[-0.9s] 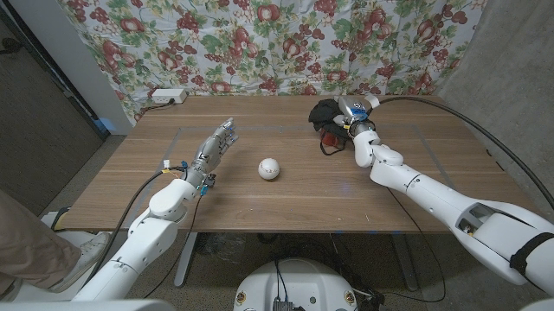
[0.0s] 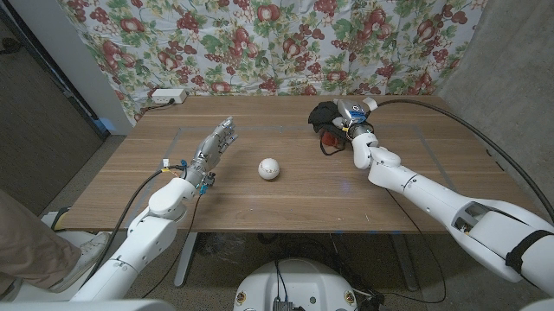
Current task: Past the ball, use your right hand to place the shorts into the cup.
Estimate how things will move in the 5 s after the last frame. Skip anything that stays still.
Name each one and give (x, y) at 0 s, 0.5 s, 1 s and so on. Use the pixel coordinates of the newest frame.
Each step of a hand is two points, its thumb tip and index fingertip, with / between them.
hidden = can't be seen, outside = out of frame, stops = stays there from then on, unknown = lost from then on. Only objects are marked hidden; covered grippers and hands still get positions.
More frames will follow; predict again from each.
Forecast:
right robot hand: (332, 122)/(329, 110) (331, 122)/(326, 111) (326, 119)/(325, 108) (320, 117)/(322, 106) (314, 115)/(318, 103) (308, 114)/(314, 100) (303, 113)/(312, 96) (298, 112)/(310, 92) (295, 109)/(310, 88) (297, 102)/(316, 85) (300, 95)/(322, 81)

